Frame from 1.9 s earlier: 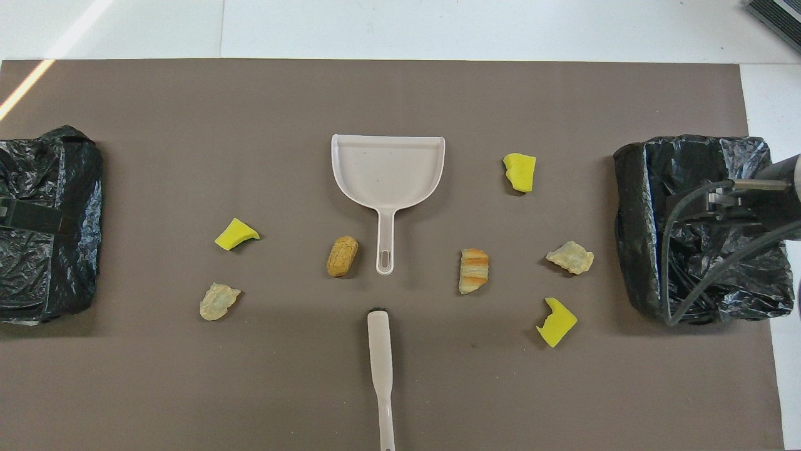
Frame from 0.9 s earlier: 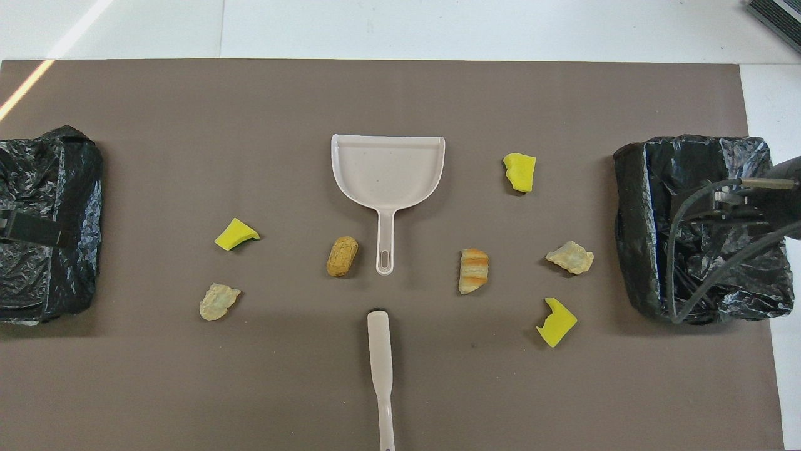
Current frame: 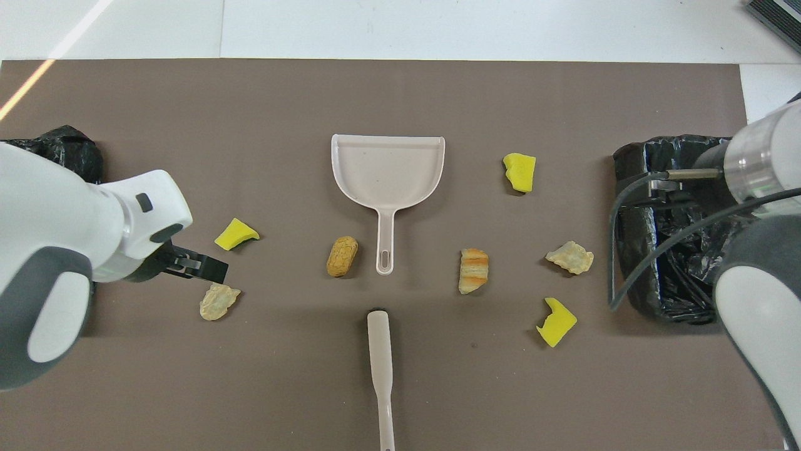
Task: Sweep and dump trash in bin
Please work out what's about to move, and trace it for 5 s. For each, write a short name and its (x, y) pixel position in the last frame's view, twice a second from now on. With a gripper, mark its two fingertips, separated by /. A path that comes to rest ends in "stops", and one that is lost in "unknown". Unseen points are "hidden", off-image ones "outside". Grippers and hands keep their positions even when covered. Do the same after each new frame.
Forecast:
beige dustpan: (388, 182) (388, 182) (388, 182) (388, 182) (388, 182) (386, 181) (385, 168) (399, 168) (405, 215) (418, 241) (419, 248)
beige hand brush: (382, 382) (382, 382) (382, 382) (382, 382) (382, 382) (382, 391) (376, 397) (334, 372) (247, 320) (181, 288) (192, 280)
robot's left gripper: (216, 272)/(159, 259) (316, 330)/(263, 322) (387, 387)/(338, 379) (402, 421)/(355, 412) (402, 414)/(367, 410) (401, 416)/(370, 414) (389, 418)/(376, 418) (356, 418)/(342, 420) (271, 344)/(257, 351) (188, 310)/(174, 316) (202, 304)/(188, 308)
robot's right gripper: (693, 202)/(623, 200) (595, 189)/(533, 190) (499, 201)/(447, 201) (405, 221)/(356, 222) (405, 229)/(358, 231) (400, 239)/(374, 240) (395, 236)/(379, 237) (450, 199)/(433, 204) (471, 259)/(460, 272) (497, 253)/(493, 269) (497, 251)/(495, 267)

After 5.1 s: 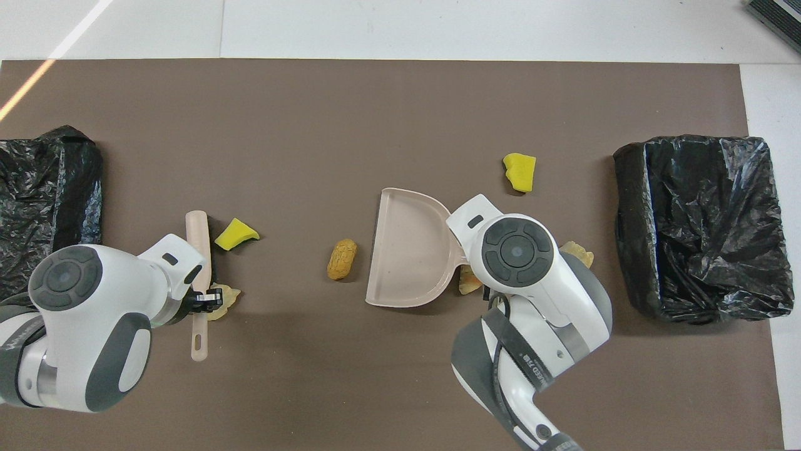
beige dustpan: (418, 249) (396, 246) (377, 244) (377, 244) (377, 244) (377, 244) (377, 244) (377, 244) (377, 244) (377, 242) (380, 238)
beige hand brush: (199, 279) (263, 280) (323, 289) (324, 279) (279, 294) (231, 315) (194, 344) (218, 322) (279, 289) (345, 288) (349, 287)
yellow sponge piece: (235, 234) (288, 227) (338, 231) (338, 222) (285, 236) (235, 255) (198, 279) (236, 260) (297, 229) (353, 221) (367, 218)
pale beige food scrap: (219, 301) hidden hidden hidden hidden hidden (219, 301) (239, 301) (297, 273) (363, 262) (367, 254)
brown nugget: (342, 258) (344, 263) (358, 276) (371, 277) (372, 277) (372, 277) (372, 277) (372, 277) (372, 277) (390, 262) (394, 257)
robot's left gripper: (208, 305)/(194, 307) (271, 305)/(259, 305) (334, 321)/(322, 320) (340, 304)/(327, 307) (299, 323)/(285, 328) (241, 342)/(227, 349) (210, 372)/(197, 379) (228, 353)/(215, 355) (292, 313)/(280, 314) (360, 316)/(347, 317) (365, 314)/(352, 317)
robot's right gripper: (493, 249)/(491, 265) (463, 236)/(463, 252) (447, 232)/(447, 248) stops

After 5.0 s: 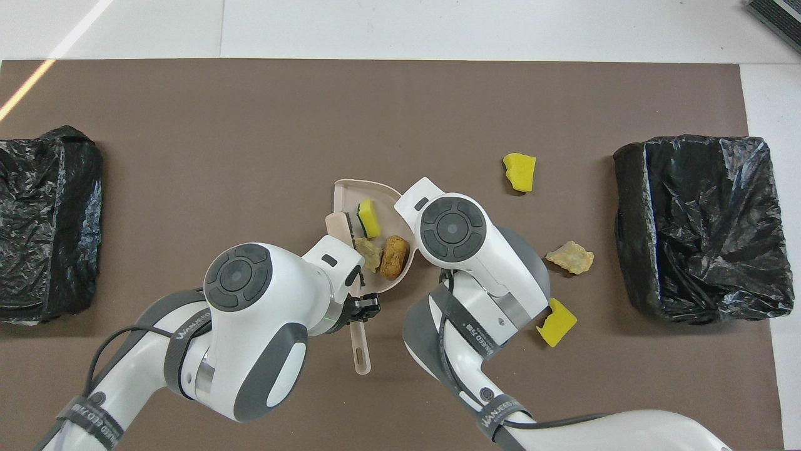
beige dustpan: (380, 238) (388, 231) (406, 209) (461, 199) (538, 201) (660, 219) (755, 241) (745, 227) (738, 230) (739, 237) (754, 237)
beige hand brush: (349, 287) (325, 278) (280, 275) (287, 305) (328, 356) stops
yellow sponge piece: (368, 218) (375, 211) (396, 189) (452, 177) (527, 179) (643, 196) (737, 216) (723, 206) (709, 209) (691, 214) (709, 215)
pale beige food scrap: (367, 253) (370, 246) (390, 225) (445, 216) (522, 219) (641, 237) (736, 257) (716, 245) (679, 246) hidden hidden
brown nugget: (394, 257) (399, 251) (419, 231) (476, 222) (555, 226) (673, 243) (771, 263) (753, 249) (717, 253) (672, 254) (673, 256)
robot's left gripper: (363, 313)/(350, 316) (345, 305)/(331, 310) (284, 288)/(271, 293) (303, 344)/(289, 346) (342, 389)/(329, 391) (338, 379)/(318, 383) (319, 316)/(271, 327) (239, 246)/(188, 256) (162, 195)/(105, 202) (133, 209)/(71, 211) (133, 209)/(71, 211)
robot's right gripper: (450, 229)/(450, 245) (457, 226)/(456, 242) (478, 209)/(476, 225) (523, 196)/(521, 213) (630, 198)/(629, 216) (756, 213)/(757, 231) outside outside outside outside outside

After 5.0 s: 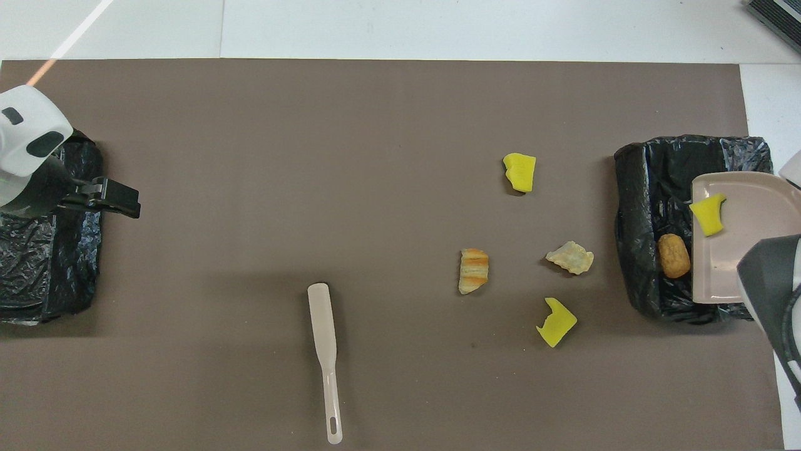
beige dustpan: (755, 237) (749, 240) (749, 243) hidden hidden (736, 230) (670, 205) (604, 163) (515, 139) (418, 149) (349, 177)
yellow sponge piece: (708, 214) (711, 222) (715, 226) hidden hidden (690, 231) hidden (690, 231) hidden (690, 231) (690, 231)
robot's left gripper: (133, 209)/(71, 211) (133, 209)/(70, 211) (133, 209)/(70, 211) (133, 209)/(70, 210) (133, 209)/(70, 210) (133, 209)/(70, 210) (133, 209)/(70, 210) (130, 207)/(67, 207) (128, 206)/(65, 207) (122, 195)/(59, 197) (120, 183)/(60, 182)
robot's right gripper: outside outside outside outside outside outside (767, 204)/(761, 225) (688, 201)/(673, 218) (572, 197)/(554, 207) (438, 216)/(420, 218) (357, 239)/(340, 240)

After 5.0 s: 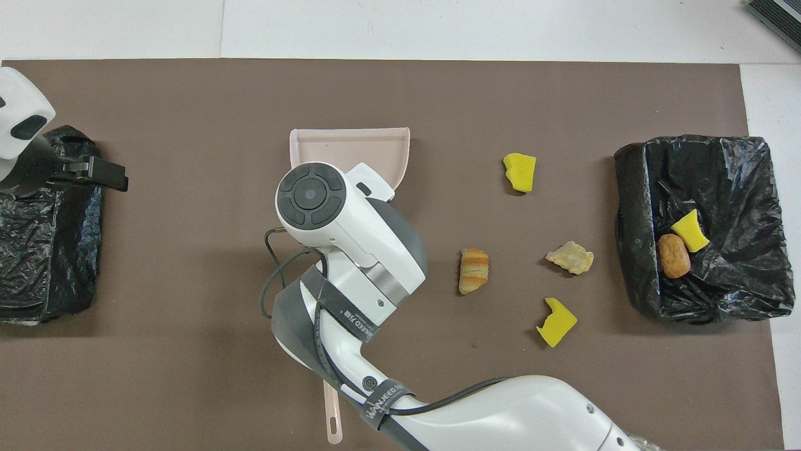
beige dustpan: (350, 177) (333, 190) (327, 192) (327, 192) (327, 192) (327, 192) (327, 192) (327, 192) (328, 189) (308, 168) (257, 127)
robot's left gripper: (120, 183)/(60, 182) (132, 181)/(74, 180) (146, 178)/(91, 177) (180, 175)/(129, 172) (251, 170)/(202, 167) (331, 222)/(285, 223) (338, 258)/(302, 257) (342, 263)/(311, 262) (333, 261)/(317, 261) (313, 247)/(297, 245) (240, 197)/(224, 195)
robot's right gripper: (358, 239)/(342, 240) (337, 250)/(320, 250) (335, 254)/(318, 254) (354, 233)/(306, 234) (490, 180)/(433, 172) (636, 183)/(570, 175) (703, 229)/(631, 220) (731, 223)/(659, 214) (733, 205)/(662, 195) (731, 204)/(660, 196) (695, 210)/(624, 206)

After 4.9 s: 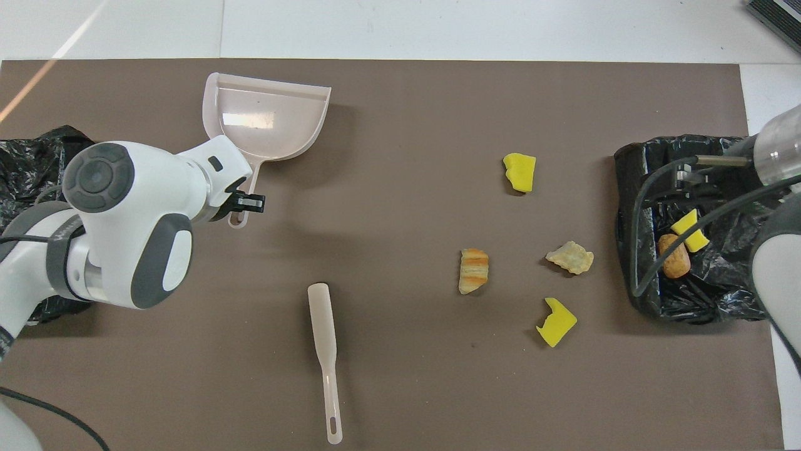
beige dustpan: (263, 127) (233, 128) (195, 173) (191, 213) (190, 225) (189, 232) (194, 225) (235, 210) (276, 209) (303, 226) (316, 240)
beige hand brush: (325, 356) (325, 356) (325, 356) (325, 356) (325, 356) (328, 353) (347, 326) (437, 280) (511, 299) (566, 340) (553, 369)
robot's left gripper: (254, 203)/(237, 201) (189, 199)/(174, 191) (113, 223)/(104, 210) (91, 235)/(91, 219) (89, 240)/(91, 224) (92, 240)/(93, 223) (95, 239)/(95, 222) (143, 231)/(141, 215) (192, 234)/(189, 218) (220, 252)/(217, 236) (229, 264)/(227, 248)
robot's right gripper: (717, 205)/(646, 199) (569, 264)/(504, 276) (431, 337)/(373, 346) (362, 385)/(311, 386) (356, 399)/(316, 401) (340, 393)/(326, 394) (350, 367)/(337, 366) (430, 317)/(415, 314) (518, 340)/(503, 336) (571, 380)/(556, 374) (553, 421)/(539, 413)

